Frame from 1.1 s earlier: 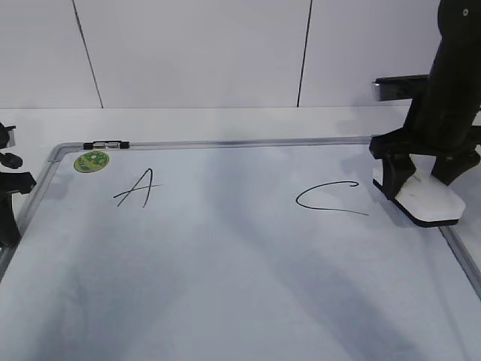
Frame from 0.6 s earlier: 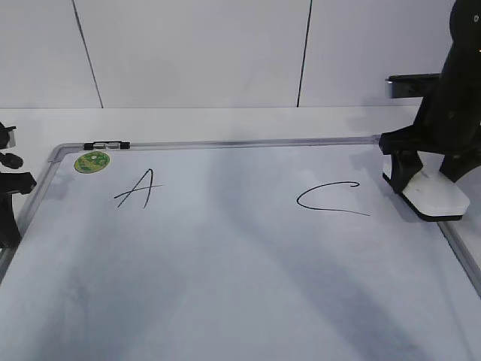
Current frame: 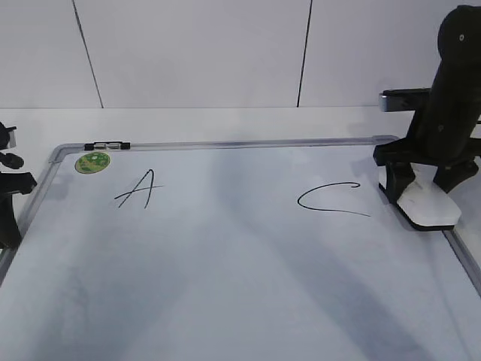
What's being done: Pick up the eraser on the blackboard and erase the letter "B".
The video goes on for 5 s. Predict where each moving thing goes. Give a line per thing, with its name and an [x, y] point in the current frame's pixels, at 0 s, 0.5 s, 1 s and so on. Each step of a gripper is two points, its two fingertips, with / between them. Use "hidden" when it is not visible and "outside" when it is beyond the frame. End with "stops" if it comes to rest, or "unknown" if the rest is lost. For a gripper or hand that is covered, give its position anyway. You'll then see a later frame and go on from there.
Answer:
white eraser with black base: [420, 199] [421, 199] [421, 199] [420, 205] [419, 211] [421, 212] stops
robot's right gripper: [395, 201]/[432, 198] [395, 201]/[432, 198] [397, 201]/[434, 198] [396, 201]/[433, 198] [396, 213]/[435, 211] [399, 214]/[439, 212] [403, 215]/[443, 212] [403, 217]/[447, 213] [396, 191]/[440, 187] [402, 149]/[446, 149] [423, 109]/[465, 109]

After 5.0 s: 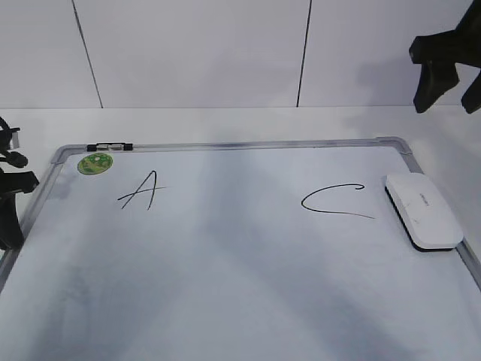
robot's left gripper: [56, 225]/[57, 225] [51, 223]/[61, 222] [44, 223]/[61, 221] [27, 189]/[45, 188] outside outside outside stops
robot's right gripper: [423, 109]/[465, 109] [424, 108]/[466, 108] [424, 108]/[466, 108] [437, 87]/[479, 88] outside outside outside stops

